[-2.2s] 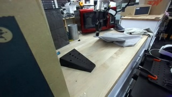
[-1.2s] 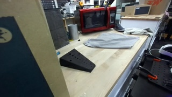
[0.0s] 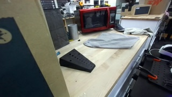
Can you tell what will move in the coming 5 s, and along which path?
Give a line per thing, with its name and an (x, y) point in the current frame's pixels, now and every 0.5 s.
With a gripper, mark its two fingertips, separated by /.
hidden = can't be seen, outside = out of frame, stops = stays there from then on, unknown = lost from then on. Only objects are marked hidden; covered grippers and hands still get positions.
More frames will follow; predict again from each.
grey cloth: (113, 41) (113, 41) (113, 41) (113, 41) (113, 41) (113, 41) (113, 41) (118, 39) (120, 37) stops
gripper: (129, 11)/(127, 9) (122, 18)/(119, 18) (129, 21)/(127, 22) (138, 29)/(134, 29) (139, 34)/(135, 34) (137, 37)/(134, 37) (132, 34)/(132, 34) (135, 27)/(135, 28) (137, 23)/(135, 24) (133, 20)/(128, 21) (129, 21)/(126, 21)

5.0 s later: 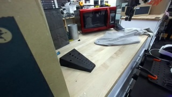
gripper: (129, 21)/(126, 21) (129, 21)/(127, 21) (125, 25)/(122, 26) (115, 38)/(111, 41) (117, 35)/(114, 39) (117, 35)/(114, 39) (116, 37)/(114, 42) (121, 39)/(120, 44) (123, 40)/(123, 45) (123, 43)/(123, 46) (123, 44)/(123, 44)

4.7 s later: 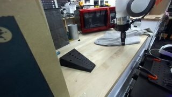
grey cloth: (120, 37) (120, 38) (118, 43) (116, 49) stops
gripper: (123, 43)/(123, 45) (123, 45)/(123, 45) (116, 52)/(116, 53) (109, 53)/(109, 54) (112, 36)/(111, 38) (117, 33)/(114, 34) (115, 32)/(112, 34) (114, 31)/(112, 34) (114, 32)/(112, 34) (114, 32)/(112, 35) (114, 33)/(112, 36)

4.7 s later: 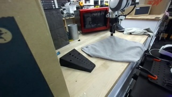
grey cloth: (116, 49) (116, 48) (116, 47) (116, 46) (114, 45) (113, 43) stops
gripper: (114, 33)/(112, 36) (114, 34)/(112, 37) (113, 36)/(113, 38) (113, 32)/(113, 32) (110, 25)/(110, 25) (109, 21)/(109, 23) (106, 19)/(104, 23) (102, 29)/(99, 32) (99, 35)/(97, 38) (96, 39)/(95, 41) (95, 42)/(95, 42)

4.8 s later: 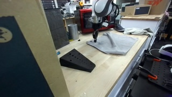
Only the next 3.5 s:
gripper: (96, 41)/(95, 42) (94, 42)/(94, 42) (91, 43)/(91, 43) (91, 38)/(91, 39) (111, 28)/(109, 29) (123, 25)/(118, 26) (121, 21)/(115, 20) (124, 15)/(117, 14)

